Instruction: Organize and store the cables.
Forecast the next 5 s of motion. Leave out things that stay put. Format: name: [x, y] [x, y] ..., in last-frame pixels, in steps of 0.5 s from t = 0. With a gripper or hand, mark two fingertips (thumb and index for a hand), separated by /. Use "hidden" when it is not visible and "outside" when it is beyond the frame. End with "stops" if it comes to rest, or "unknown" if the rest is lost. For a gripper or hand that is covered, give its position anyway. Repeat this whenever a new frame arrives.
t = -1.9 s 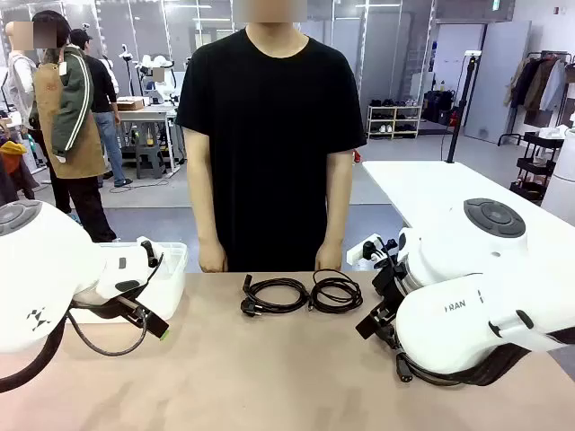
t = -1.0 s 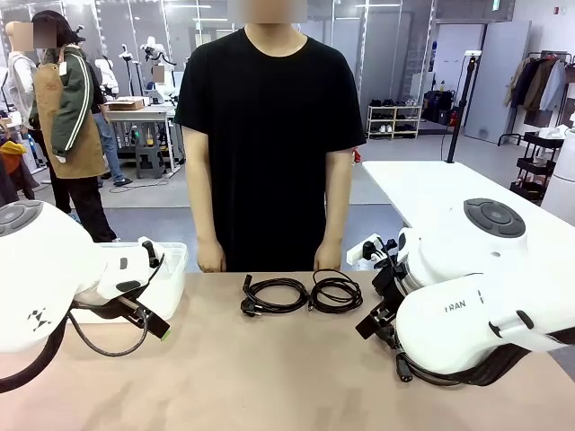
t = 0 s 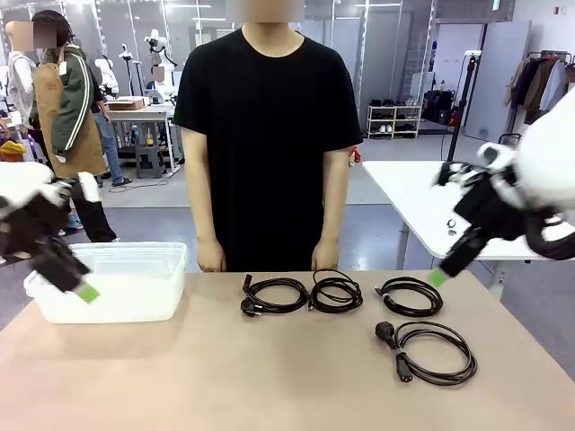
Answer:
thick black power cord: [275, 295] [275, 295] [275, 295] [275, 295] [266, 292] [254, 275] [289, 219] [326, 181] [359, 172] hidden hidden
hand on the left: [224, 271]/[217, 279] [221, 271]/[215, 279] [217, 271]/[211, 280] [210, 271]/[204, 280] [190, 269]/[184, 280] [197, 272]/[189, 282] [279, 203]/[280, 217] [348, 163]/[353, 176] [393, 170]/[396, 177] [425, 195]/[429, 203] [456, 219]/[462, 228]
hand on the right: [314, 269]/[320, 278] [308, 269]/[315, 277] [286, 259]/[291, 268] [245, 262]/[260, 276] [233, 286]/[246, 293] [233, 256]/[242, 265] [284, 199]/[291, 210] [334, 163]/[341, 174] [374, 160]/[382, 168] outside outside
robot's left gripper: [97, 300]/[89, 276] outside outside stops
robot's right gripper: [450, 260]/[431, 281] [545, 239]/[529, 265] outside/[569, 265] outside/[568, 265] outside/[568, 265] outside/[568, 265] outside/[568, 265] outside/[567, 266] [520, 294]/[491, 311] [477, 325]/[436, 332] [438, 333]/[397, 336]

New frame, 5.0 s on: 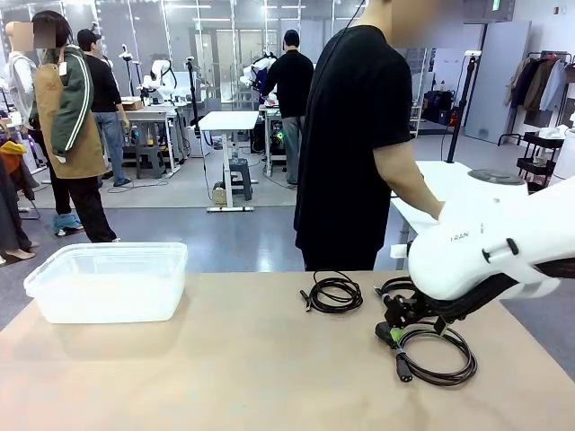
black power cord with light tie: [428, 354] [428, 354] [428, 354] [428, 354] [431, 352] [435, 345] [431, 332] [424, 322] [424, 323] [366, 321] [296, 338]
thick black power cord: hidden hidden [379, 168] [352, 168] [289, 173] [246, 181] [241, 184] [265, 182] [287, 181] [287, 176] [293, 172]
hand on the left: [456, 219]/[462, 228] [425, 191]/[428, 200] [394, 164]/[394, 172] [351, 153]/[350, 162] [285, 156]/[284, 165] [240, 161]/[243, 164] [237, 163]/[245, 163] [261, 159]/[270, 162] [278, 157]/[286, 161] [282, 146]/[287, 152] [285, 142]/[289, 147]
hand on the right: outside outside [379, 144]/[390, 149] [350, 144]/[361, 149] [289, 149]/[295, 157] [252, 157]/[250, 169] [251, 161]/[245, 175] [271, 160]/[267, 171] [287, 156]/[285, 162] [289, 154]/[288, 160] [290, 147]/[290, 154]
robot's right gripper: [438, 333]/[397, 336] [431, 345]/[389, 347] [426, 346]/[386, 350] [413, 352]/[395, 355] [404, 352]/[403, 352] [408, 351]/[401, 351] [407, 318]/[398, 317] [398, 313]/[389, 312] [399, 313]/[390, 313] [345, 309]/[336, 309] [274, 325]/[265, 326]

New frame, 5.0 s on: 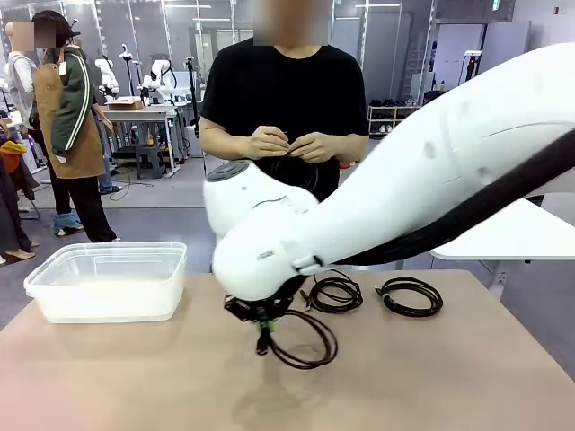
black power cord with light tie: [296, 338] [286, 345] [276, 352] [268, 358] stops
thick black power cord: [293, 172] [292, 173] [292, 174] [291, 174] [286, 175] [281, 178] [279, 183] [283, 182] [287, 181] [302, 181] [306, 186]
hand on the left: [285, 142]/[289, 147] [280, 143]/[285, 145] [275, 144]/[280, 143] [271, 139]/[279, 137] [274, 154]/[285, 154] [275, 157]/[283, 160] [263, 150]/[273, 149] [278, 165]/[283, 170] [280, 164]/[284, 168] [296, 166]/[296, 172] [295, 183]/[296, 198]
hand on the right: [290, 147]/[290, 154] [290, 149]/[288, 154] [289, 150]/[286, 155] [289, 151]/[286, 155] [288, 154]/[289, 161] [287, 161]/[286, 167] [283, 168]/[282, 175] [283, 163]/[284, 169] [286, 162]/[286, 168] [314, 161]/[302, 178] [319, 183]/[323, 195]
robot's left gripper: outside outside outside outside outside [78, 302]/[54, 290] [160, 305]/[127, 293] [165, 305]/[132, 292] [185, 321]/[151, 307] [237, 340]/[196, 328] [251, 352]/[209, 343]
robot's right gripper: [274, 325]/[265, 326] [243, 348]/[235, 349] [250, 347]/[213, 349] [263, 327]/[222, 327] [327, 295]/[284, 298] [412, 308]/[368, 317] [449, 313]/[408, 326] [448, 312]/[408, 325] [454, 301]/[421, 319] [490, 292]/[472, 313] [501, 297]/[496, 323]

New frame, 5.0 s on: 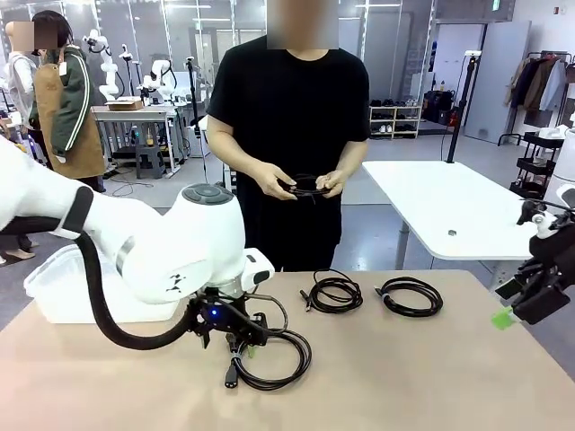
black power cord with light tie: [268, 358] [268, 358] [268, 358] [267, 359] [263, 344] [256, 329] [246, 321] [236, 313] [183, 273] [135, 247] [122, 254]
thick black power cord: [306, 186] [297, 182] [288, 184] [305, 208] [369, 252] [412, 292] [412, 321] [412, 349] [412, 355] stops
hand on the left: [295, 183]/[296, 198] [285, 179]/[290, 192] [275, 183]/[281, 194] [291, 207]/[294, 220] [279, 240]/[276, 249] [265, 260]/[260, 267] [264, 260]/[259, 267] [263, 260]/[259, 268] [259, 266]/[253, 274] [244, 268]/[238, 276] [244, 268]/[238, 276]
hand on the right: [319, 183]/[323, 195] [309, 176]/[313, 187] [298, 178]/[304, 191] [314, 200]/[321, 210] [382, 242]/[393, 248] [431, 266]/[444, 270] [431, 257]/[444, 261] [432, 249]/[444, 252] [366, 226]/[369, 233] [352, 233]/[357, 240] [354, 239]/[360, 245]
robot's left gripper: [251, 352]/[209, 343] [255, 357]/[213, 351] [248, 359]/[219, 358] [241, 359]/[225, 358] [240, 352]/[231, 352] [227, 313]/[218, 313] [217, 304]/[209, 303] [213, 305]/[205, 304] [169, 262]/[162, 262] [112, 236]/[106, 237] [100, 249]/[93, 250]

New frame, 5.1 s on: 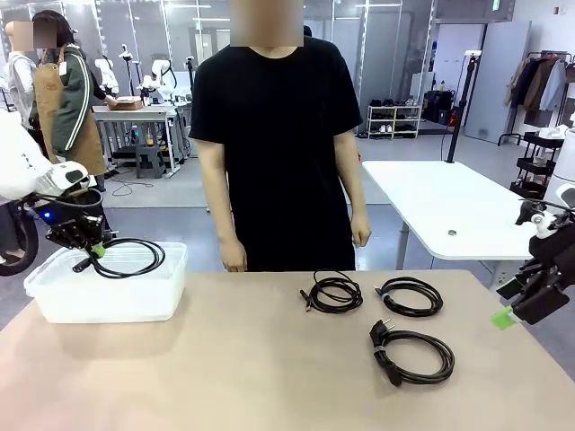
black power cord with light tie: [120, 257] [122, 273] [124, 289] stops
thin black coiled cable: [334, 292] [332, 288] [330, 284] [324, 277] [280, 219] [261, 183] [261, 174] [272, 172] [278, 177] [281, 179] [284, 181]
hand on the left: [245, 268]/[239, 276] [246, 252]/[241, 259] [246, 236]/[242, 243] [246, 246]/[243, 253] [236, 232]/[242, 243] [237, 186]/[253, 202] [251, 171]/[250, 178] [266, 163]/[263, 170] [270, 169]/[278, 176] [273, 171]/[280, 178] [277, 171]/[280, 178]
hand on the right: [354, 240]/[360, 246] [330, 254]/[342, 260] [307, 268]/[323, 275] [311, 268]/[319, 273] [279, 205]/[284, 213] [262, 171]/[265, 182] [267, 164]/[268, 175] [276, 161]/[274, 173] [283, 169]/[284, 178] [287, 171]/[289, 178] [290, 171]/[293, 177]
robot's left gripper: [101, 253]/[94, 254] [105, 272]/[95, 274] [111, 268]/[82, 276] [110, 264]/[77, 272] [110, 265]/[77, 274] [110, 265]/[77, 274] [93, 242]/[63, 242] [37, 273]/[20, 261] [6, 322]/[6, 296] stops

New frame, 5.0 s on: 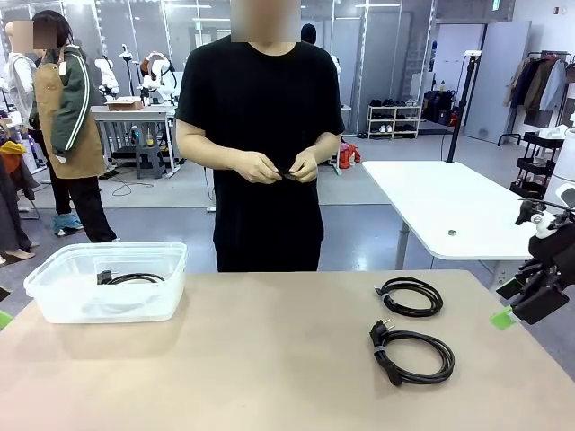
thick black power cord: [412, 355] [412, 355] [412, 355] [412, 355] [412, 355] [413, 354] [413, 353] [414, 351] [415, 348] [410, 336] [388, 331]
thin black coiled cable: [284, 181] [289, 183] [311, 186] [322, 187] [324, 189] [322, 191] [308, 189] [294, 188] [280, 186] [267, 181] [266, 181]
hand on the left: [277, 171]/[280, 178] [287, 173]/[290, 187] [317, 175]/[324, 181] [336, 175]/[342, 182] [339, 177]/[345, 186] [337, 179]/[343, 187] [321, 177]/[323, 186] [305, 176]/[304, 185] [287, 173]/[284, 182] [270, 166]/[266, 173] [272, 164]/[268, 171]
hand on the right: [290, 171]/[293, 177] [294, 173]/[291, 182] [324, 173]/[324, 183] [426, 203]/[435, 213] [441, 223]/[450, 229] [434, 222]/[441, 228] [385, 205]/[388, 212] [335, 187]/[334, 195] [292, 174]/[288, 181] [277, 175]/[274, 182] [276, 174]/[272, 182]
robot's right gripper: [502, 297]/[496, 323] [459, 292]/[441, 315] [422, 301]/[388, 315] [415, 324]/[375, 330] [403, 342]/[363, 346] [403, 347]/[363, 350] [395, 351]/[368, 354] [390, 355]/[374, 357] [387, 349]/[379, 350] [380, 335]/[372, 335] [331, 325]/[323, 327]

